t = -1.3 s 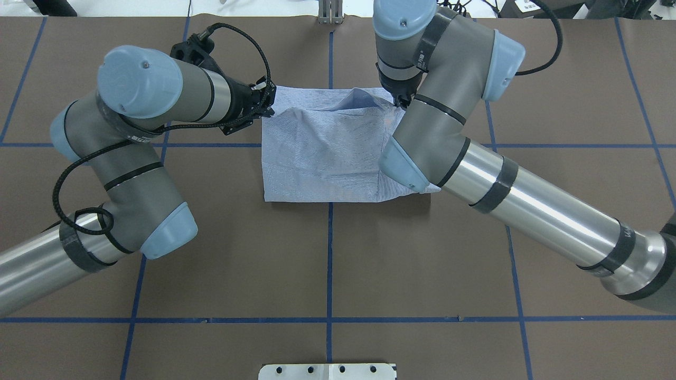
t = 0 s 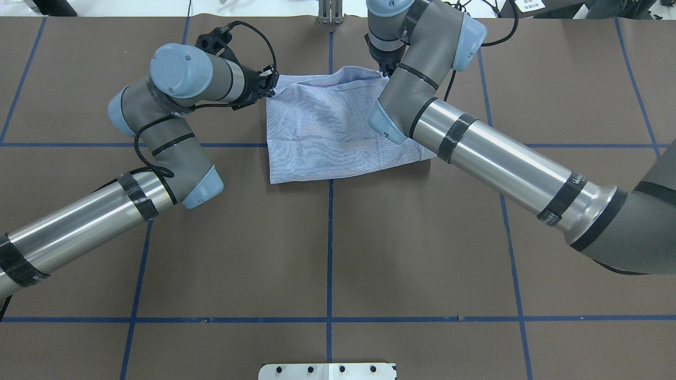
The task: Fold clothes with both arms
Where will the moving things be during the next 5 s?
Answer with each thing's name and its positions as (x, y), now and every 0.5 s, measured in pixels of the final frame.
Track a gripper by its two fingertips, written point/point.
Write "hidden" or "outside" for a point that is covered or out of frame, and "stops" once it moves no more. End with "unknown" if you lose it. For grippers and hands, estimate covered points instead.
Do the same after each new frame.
robot's left gripper: (270, 92)/(270, 92) (255, 83)/(271, 71) (234, 68)/(252, 58) (169, 76)/(189, 75) (73, 62)/(104, 73) outside/(3, 91) outside outside outside outside outside
robot's right gripper: (384, 69)/(386, 73) (387, 48)/(394, 56) (418, 17)/(446, 41) (500, 24)/(537, 40) (610, 55)/(652, 64) outside outside outside outside outside outside

